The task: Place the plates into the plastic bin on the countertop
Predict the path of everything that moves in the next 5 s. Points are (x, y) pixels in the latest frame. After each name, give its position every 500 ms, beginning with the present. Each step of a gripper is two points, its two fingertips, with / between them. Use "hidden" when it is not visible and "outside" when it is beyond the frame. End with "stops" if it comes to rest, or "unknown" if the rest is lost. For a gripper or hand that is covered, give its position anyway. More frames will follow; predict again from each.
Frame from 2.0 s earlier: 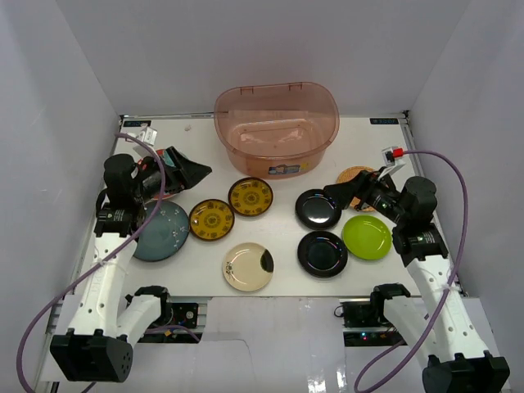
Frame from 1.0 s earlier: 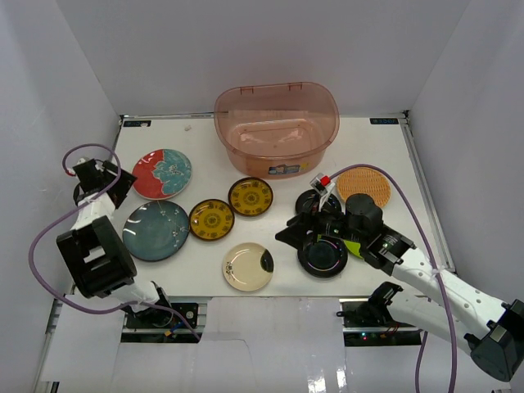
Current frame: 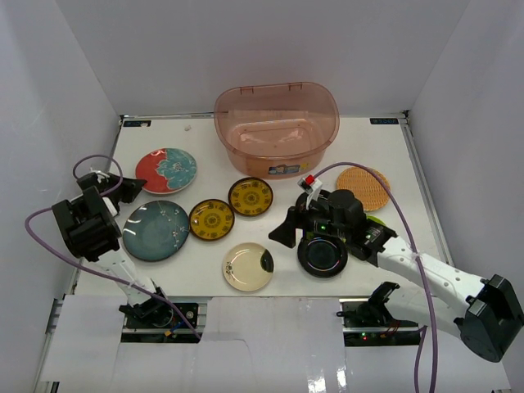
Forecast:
red and teal floral plate: (166, 171) (195, 148) (227, 178) (252, 176) (284, 130) (275, 149) (275, 151) stops
large blue-grey plate: (156, 231) (156, 231) (156, 231) (156, 231) (156, 231) (156, 231) (156, 231) (156, 228) (158, 214) (159, 208) (155, 202)
robot's left gripper: (144, 180)/(144, 180) (164, 156)/(164, 156) (196, 180)/(196, 180) (203, 182)/(209, 176) (172, 183)/(186, 172) (126, 228)/(139, 213) (127, 256)/(139, 234) (141, 258)/(150, 237) (151, 242)/(152, 237) (152, 232)/(151, 222) (145, 224)/(145, 224)
robot's right gripper: (268, 235)/(282, 223) (253, 202)/(269, 193) (254, 174)/(274, 170) (272, 164)/(272, 164) (310, 117)/(310, 117) (292, 137)/(296, 139) (281, 126)/(299, 130) (273, 128)/(289, 129) (261, 168)/(278, 165) (253, 195)/(269, 189) (246, 203)/(262, 195)

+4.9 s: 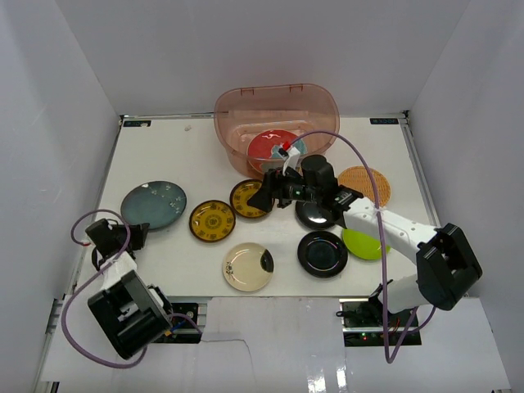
large blue-grey plate: (153, 205) (176, 169) (223, 169) (255, 139) (275, 136) (282, 147) (283, 147) (280, 151) stops
orange woven plate: (363, 188) (363, 188) (363, 188) (363, 188) (363, 188) (363, 188) (363, 188) (363, 188) (363, 188) (361, 187) (360, 121)
robot's left gripper: (146, 224)/(146, 224) (162, 190)/(162, 190) (201, 184)/(201, 184) (215, 185)/(221, 178) (230, 192)/(241, 194) (228, 194)/(242, 196) (226, 193)/(241, 196) (225, 193)/(240, 197) (242, 206)/(254, 215) (241, 207)/(254, 217) (233, 204)/(250, 212)
robot's right gripper: (247, 202)/(263, 194) (230, 191)/(245, 186) (247, 165)/(261, 165) (267, 152)/(268, 152) (301, 122)/(301, 123) (291, 139)/(301, 144) (288, 124)/(311, 124) (307, 125)/(314, 125) (387, 199)/(397, 212) (377, 200)/(379, 204) (399, 142)/(400, 143)

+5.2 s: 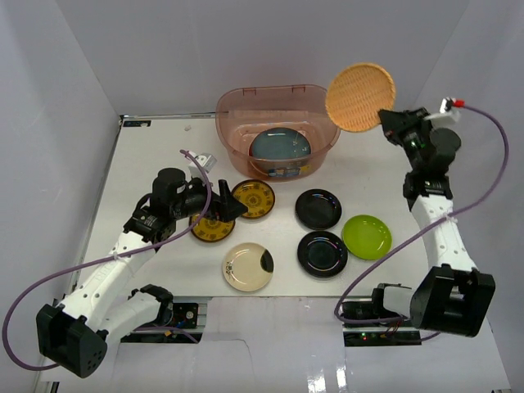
orange woven plate: (360, 97) (290, 112) (284, 145) stops
yellow patterned plate: (212, 221) (212, 221) (212, 221) (212, 219) (212, 214) (220, 153) (266, 112) (278, 136) (282, 147) stops
glossy black plate: (318, 209) (318, 209) (318, 209) (318, 209) (318, 209) (318, 209) (317, 198) (325, 161) (314, 128) (292, 139) (283, 145)
robot's left gripper: (228, 201)/(246, 207) (198, 202)/(221, 195) (176, 239)/(194, 221) (190, 228)/(200, 216) (193, 222)/(193, 222) (193, 164)/(193, 164) (244, 103)/(244, 103) (262, 136)/(262, 136) (253, 128)/(273, 122) (215, 175)/(235, 170) (225, 205)/(242, 198)
robot's right gripper: (380, 111)/(381, 112) (301, 129)/(301, 129) (287, 133)/(306, 140) (294, 131)/(316, 134) (313, 204)/(323, 204) (331, 206)/(343, 209) (338, 202)/(338, 202) (355, 159)/(355, 159) (332, 122)/(332, 122) (296, 128)/(301, 128) (323, 148)/(328, 149)

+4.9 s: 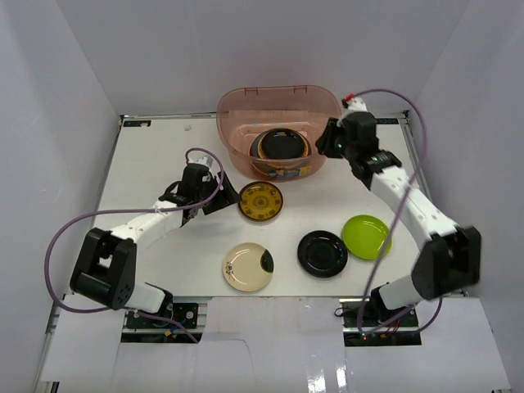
yellow patterned plate: (260, 201) (260, 202) (256, 204) (264, 183) (288, 120) (278, 145) stops
lime green plate: (367, 237) (367, 237) (366, 237) (365, 219) (371, 166) (316, 141) (285, 135) (282, 142) stops
cream plate with dark patch: (248, 267) (248, 267) (248, 267) (248, 267) (248, 267) (248, 267) (248, 267) (248, 267) (248, 267) (256, 251) (266, 194)
glossy black plate: (322, 254) (322, 254) (322, 254) (322, 254) (322, 254) (322, 254) (322, 254) (322, 254) (322, 254) (319, 253) (313, 244)
robot's left gripper: (224, 205)/(241, 198) (237, 206)/(245, 201) (240, 204)/(240, 204) (238, 182)/(238, 182) (269, 119)/(269, 119) (250, 140)/(270, 133) (215, 155)/(236, 149) (204, 256)/(224, 246) (220, 275)/(235, 269) (231, 260)/(231, 260) (260, 156)/(260, 156)
robot's right gripper: (318, 143)/(324, 143) (373, 216)/(391, 230) (384, 240)/(397, 257) (381, 238)/(381, 239) (397, 171)/(397, 172) (335, 137)/(335, 137) (304, 133)/(304, 133) (298, 132)/(316, 136) (332, 230)/(350, 235) (334, 252)/(346, 259) (332, 252)/(332, 252)

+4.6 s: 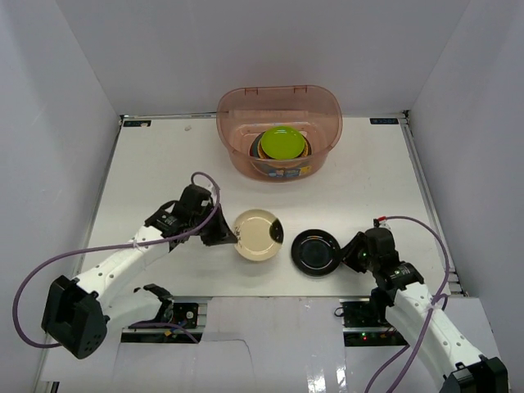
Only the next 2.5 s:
cream plate with dark patch: (258, 235) (269, 177) (279, 133) (281, 141) stops
glossy black plate: (316, 252) (312, 240) (308, 223) (303, 169) (293, 140) (285, 140)
robot's left gripper: (236, 239)/(236, 239) (269, 132)/(269, 132) (259, 141)/(262, 140) (249, 120)/(271, 113) (211, 182)/(233, 180) (194, 203)/(217, 203)
robot's right gripper: (335, 254)/(339, 257) (332, 250)/(332, 250) (331, 225)/(331, 225) (329, 170)/(329, 170) (308, 122)/(308, 122) (291, 117)/(312, 125)

